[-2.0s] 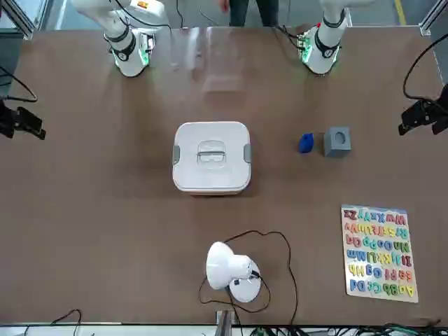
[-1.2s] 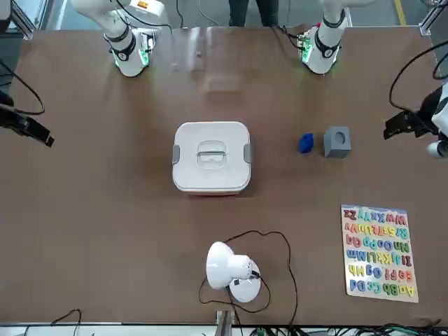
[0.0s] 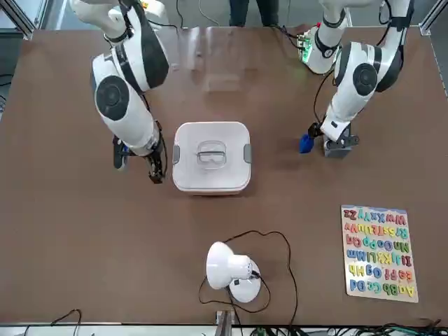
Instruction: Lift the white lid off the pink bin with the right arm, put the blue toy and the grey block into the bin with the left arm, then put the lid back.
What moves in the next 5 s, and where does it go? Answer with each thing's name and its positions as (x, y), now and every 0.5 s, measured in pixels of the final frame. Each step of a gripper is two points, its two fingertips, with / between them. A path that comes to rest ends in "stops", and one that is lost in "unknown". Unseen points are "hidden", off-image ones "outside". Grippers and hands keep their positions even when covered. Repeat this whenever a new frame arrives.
white lid with handle: (211, 156) (211, 156) (211, 156) (211, 156) (211, 156) (211, 156) (201, 152) (183, 152) (150, 159) (124, 167) (122, 167)
blue toy: (306, 144) (306, 144) (306, 144) (306, 144) (311, 146) (322, 147) (324, 147) (311, 149) (272, 154) (231, 146) (224, 150)
left gripper: (159, 180)/(149, 166) (188, 171)/(184, 157) (202, 168)/(199, 153) (206, 163)/(205, 150) (207, 159)/(206, 150) (209, 157)/(208, 150) (197, 153)/(197, 147) (178, 152)/(177, 146) (145, 158)/(144, 152) (121, 166)/(120, 160) (119, 167)/(118, 161)
right gripper: (310, 138)/(328, 144) (299, 142)/(314, 148) (298, 144)/(311, 149) (299, 145)/(310, 149) (305, 144)/(316, 149) (316, 144)/(328, 150) (317, 144)/(329, 150) (304, 146)/(317, 152) (265, 151)/(277, 157) (229, 144)/(242, 151) (247, 158)/(263, 165)

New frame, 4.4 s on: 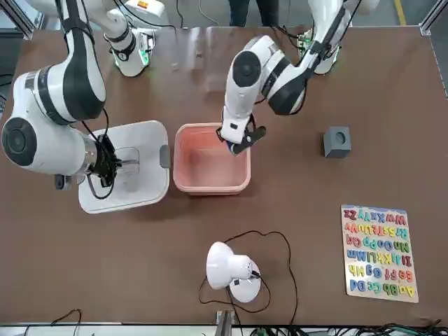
blue toy: (232, 145) (225, 149) (218, 153) (213, 157) (213, 157) (213, 157) (213, 157) (213, 157) (213, 157) (213, 157) hidden
grey block: (337, 142) (337, 142) (337, 142) (337, 142) hidden (337, 142) (337, 142) (337, 142) (332, 146) (322, 152) (293, 156)
right gripper: (225, 141)/(237, 148) (243, 155)/(259, 162) (261, 170)/(280, 175) (280, 178)/(302, 182) (304, 158)/(325, 163) (318, 145)/(338, 152) (324, 142)/(342, 148) (327, 142)/(343, 147) (322, 142)/(338, 149) (313, 144)/(331, 153) (284, 147)/(302, 156)

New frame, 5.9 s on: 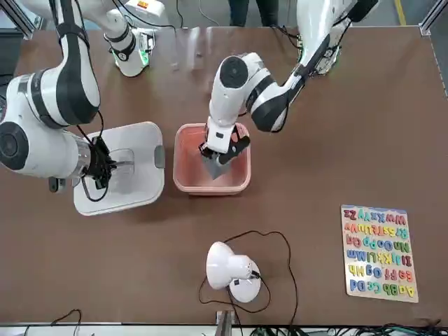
white lid with handle: (119, 169) (122, 168) (140, 166) (170, 164) (188, 160) (205, 155) (209, 153) (212, 153) (211, 155) stops
left gripper: (116, 167)/(115, 162) (119, 167)/(119, 161) (138, 165)/(138, 159) (169, 162)/(168, 157) (186, 159)/(185, 153) (202, 155)/(201, 149) (206, 153)/(205, 147) (208, 153)/(207, 147) (206, 155)/(206, 148) stops
right gripper: (206, 154)/(224, 162) (230, 168)/(255, 174) (298, 181)/(328, 181) (352, 161)/(387, 160) (371, 142)/(406, 141) (390, 123)/(425, 123) (388, 126)/(422, 127) (387, 129)/(420, 129) stops

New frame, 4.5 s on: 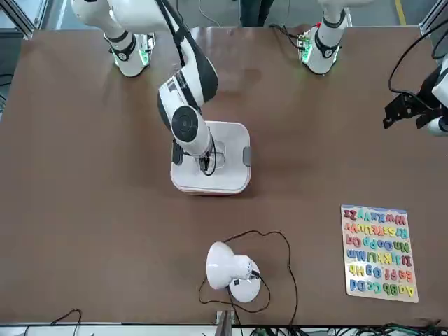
left gripper: (206, 157)/(206, 150) (208, 158)/(207, 152) (209, 158)/(208, 152) (209, 158)/(209, 151) (210, 160)/(209, 150) (209, 163)/(209, 149) (208, 164)/(207, 149) (196, 173)/(193, 157) (173, 175)/(160, 161) (126, 167)/(102, 155) (71, 148)/(45, 141)

